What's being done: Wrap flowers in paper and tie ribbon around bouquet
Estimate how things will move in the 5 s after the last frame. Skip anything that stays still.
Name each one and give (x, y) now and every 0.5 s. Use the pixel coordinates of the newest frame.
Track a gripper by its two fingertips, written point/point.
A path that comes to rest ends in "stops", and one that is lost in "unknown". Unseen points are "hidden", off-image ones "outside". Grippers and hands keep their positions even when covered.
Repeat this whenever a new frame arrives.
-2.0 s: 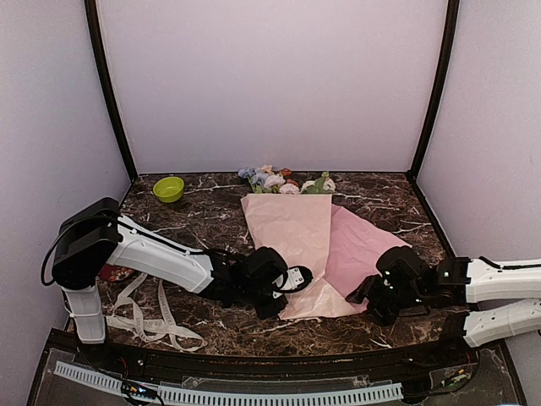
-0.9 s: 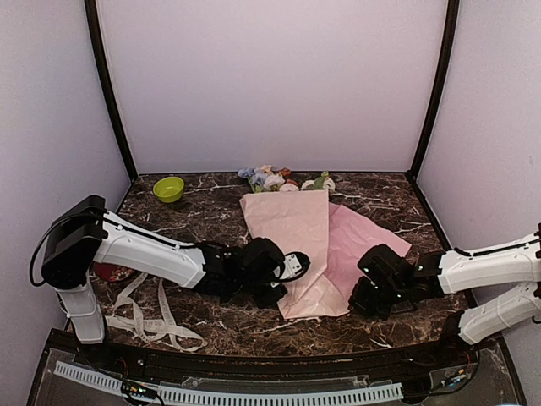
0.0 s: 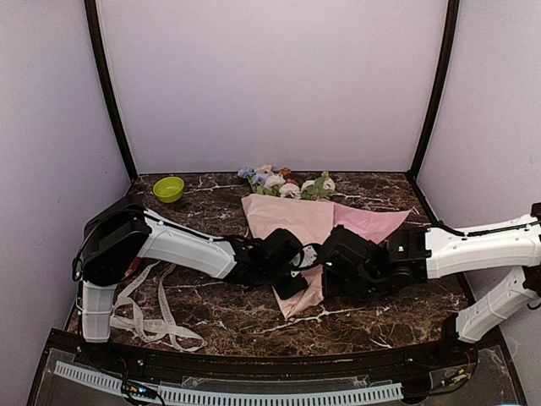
pink wrapping paper: (309, 242) (291, 239) (286, 236) (286, 237) (285, 237) (284, 241) (282, 248) stops
robot's left gripper: (298, 275)/(305, 288) (296, 274)/(305, 285) (271, 259)/(283, 265) (244, 234)/(257, 239) (260, 245)/(270, 248) (262, 246)/(262, 246) (255, 262)/(255, 262) (255, 262)/(255, 262) (259, 257)/(259, 257) stops
robot's right gripper: (327, 279)/(328, 279) (302, 286)/(303, 286) (290, 309)/(290, 309) (289, 309)/(289, 309) (289, 310)/(289, 310) (289, 311)/(290, 310) (277, 314)/(288, 293) (277, 294)/(280, 290) (295, 331)/(296, 330) (303, 305)/(315, 302) (309, 317)/(309, 317)

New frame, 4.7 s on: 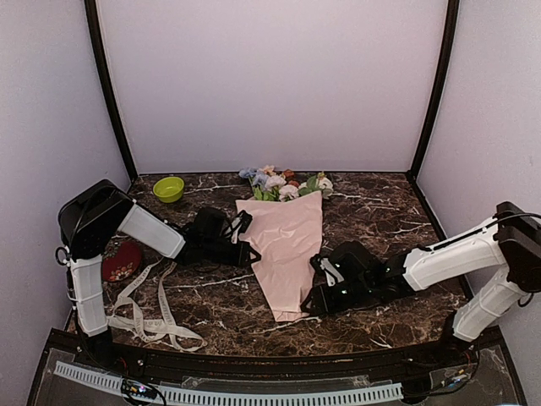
robot's left gripper: (259, 258)/(259, 258) (260, 258)/(260, 258) (260, 258)/(260, 258) (260, 258)/(260, 258) (260, 258)/(260, 258) (261, 257)/(261, 257) (262, 257)/(262, 257) (261, 258)/(261, 258) (261, 258)/(261, 258) (249, 248)/(262, 249) (186, 242)/(209, 243)
robot's right gripper: (302, 308)/(314, 306) (310, 319)/(310, 319) (298, 288)/(303, 287) (303, 298)/(305, 297) (314, 288)/(317, 287) (307, 310)/(308, 310) (316, 299)/(328, 296) (303, 283)/(323, 288) (299, 282)/(305, 285) stops

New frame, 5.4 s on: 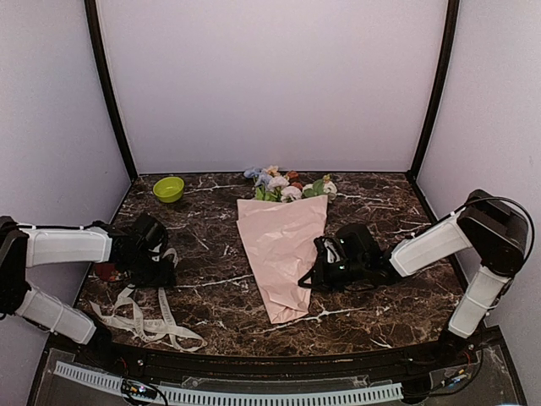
white printed ribbon: (149, 313) (145, 251) (150, 240) (178, 303) (226, 328) (237, 330) stops
robot's left gripper: (156, 283)/(175, 282) (162, 169)/(162, 169) (151, 119)/(151, 119) (236, 281)/(236, 281) (319, 311)/(319, 311) (309, 294)/(304, 323) (233, 251)/(244, 266) (244, 284)/(260, 279) (259, 286)/(259, 286) stops
robot's right gripper: (299, 284)/(299, 284) (300, 284)/(300, 285) (298, 282)/(298, 282) (294, 276)/(294, 276) (294, 272)/(295, 272) (295, 273)/(295, 273) (292, 271)/(292, 271) (289, 273)/(289, 273) (288, 275)/(289, 275) (312, 268)/(327, 269) (346, 329)/(365, 326)

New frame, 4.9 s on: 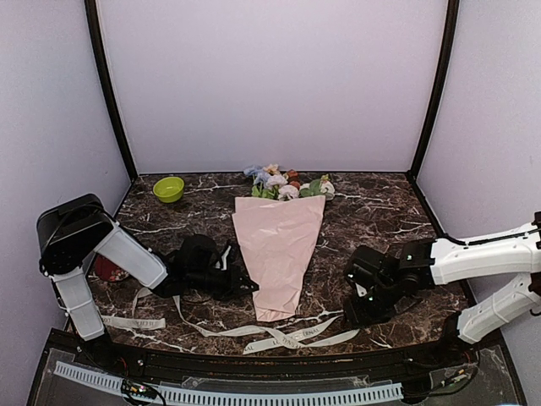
pink wrapping paper: (278, 250) (281, 247) (283, 244) (285, 242) (286, 248) (287, 254) stops
white printed ribbon: (237, 330) (240, 314) (244, 299) (246, 286) (244, 286) (242, 286) (241, 286) (241, 285) (241, 285) (241, 285) (244, 280)
robot's left gripper: (258, 289)/(258, 289) (262, 286)/(262, 286) (265, 268)/(265, 268) (263, 274)/(263, 274) (265, 280)/(265, 280) (274, 296)/(274, 296) (262, 300)/(272, 298) (180, 262)/(206, 254) (133, 307)/(160, 292) (137, 314)/(144, 310) (161, 276)/(161, 276)
robot's right gripper: (344, 324)/(362, 321) (351, 298)/(351, 298) (352, 228)/(352, 228) (369, 226)/(373, 227) (362, 215)/(377, 220) (295, 265)/(306, 264) (291, 286)/(300, 285) stops

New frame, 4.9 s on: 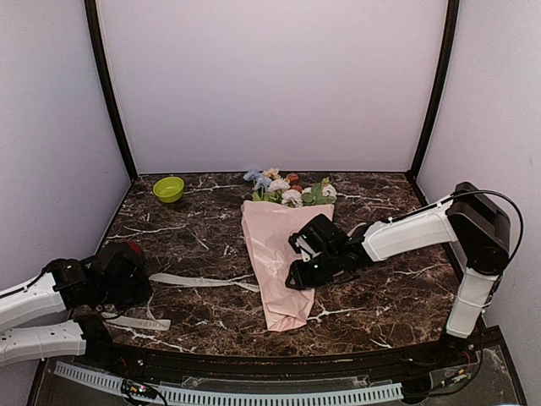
white printed ribbon: (241, 283) (262, 258) (269, 260) (277, 262) (285, 263) (292, 257) (285, 255) (274, 255) (266, 255) (262, 253) (258, 252)
robot's left gripper: (152, 291)/(152, 291) (268, 225)/(268, 225) (264, 263)/(264, 263) (266, 267)/(266, 267) (267, 267)/(267, 267) (264, 266)/(264, 266) (261, 264)/(261, 264) (259, 263)/(259, 263) (261, 243)/(261, 243) (268, 236)/(268, 236) (273, 223)/(273, 223)
robot's right gripper: (287, 285)/(296, 284) (286, 284)/(296, 284) (290, 282)/(301, 282) (347, 234)/(368, 235) (364, 237)/(373, 237) (392, 195)/(392, 195) (349, 169)/(349, 169) (274, 208)/(274, 208) (253, 214)/(259, 216) (278, 194)/(290, 198) (258, 260)/(272, 259)

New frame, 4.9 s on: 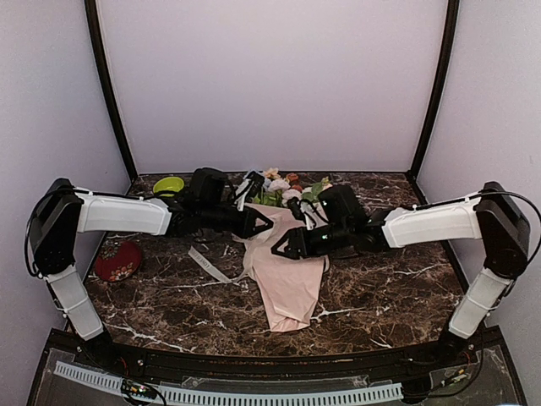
white printed ribbon: (258, 252) (259, 252) (260, 251) (267, 252) (274, 251) (273, 245) (271, 239) stops
robot's left gripper: (272, 225)/(272, 225) (273, 223)/(273, 223) (271, 224)/(271, 224) (259, 223)/(268, 226) (219, 235)/(236, 231) (231, 244)/(240, 240) (228, 237)/(228, 237) (229, 204)/(229, 204) (232, 200)/(232, 200) stops
robot's right gripper: (272, 250)/(285, 250) (247, 258)/(262, 257) (260, 257)/(260, 257) (288, 231)/(289, 231) (299, 220)/(300, 220) (300, 217)/(301, 217) (304, 195)/(304, 195) (300, 214)/(301, 213) (294, 234)/(304, 230) (303, 240)/(315, 237) (276, 251)/(287, 237)

